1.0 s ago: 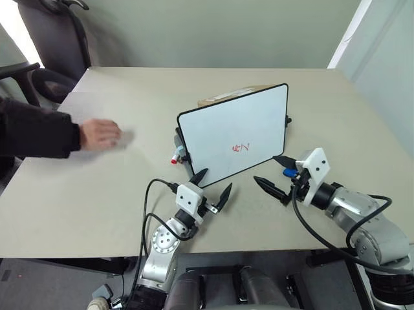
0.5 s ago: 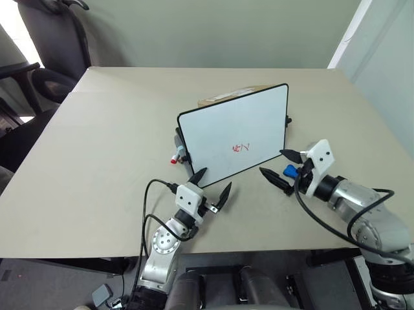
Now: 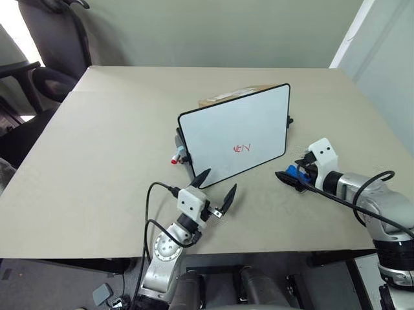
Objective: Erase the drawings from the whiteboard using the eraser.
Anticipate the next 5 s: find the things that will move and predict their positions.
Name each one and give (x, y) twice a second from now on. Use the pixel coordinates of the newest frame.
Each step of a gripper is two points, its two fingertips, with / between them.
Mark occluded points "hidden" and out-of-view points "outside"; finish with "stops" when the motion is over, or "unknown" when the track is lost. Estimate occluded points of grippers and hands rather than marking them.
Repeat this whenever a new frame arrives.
blue eraser: (296, 174) (296, 174) (296, 174) (286, 167) (251, 148) (252, 159) (255, 143) (251, 141) (247, 139) (243, 155) (243, 162)
right gripper: (275, 172)/(294, 161) (281, 181)/(299, 168) (290, 181)/(299, 172) (283, 172)/(291, 165) (248, 153)/(256, 148) (250, 163)/(257, 158) (252, 148)/(259, 142) (248, 147)/(256, 141) (244, 145)/(252, 139) (240, 160)/(248, 154) (241, 167)/(249, 161)

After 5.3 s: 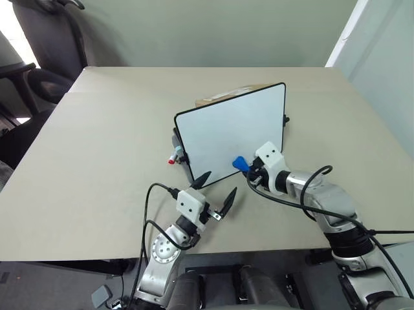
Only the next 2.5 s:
blue eraser: (244, 167) (240, 150) (242, 143) (246, 133) (255, 129) (305, 159)
right gripper: (241, 171)/(249, 165) (238, 155)/(245, 149) (240, 149)/(247, 143) (243, 139)/(251, 133) (252, 136)/(260, 130) (302, 165)/(310, 159)

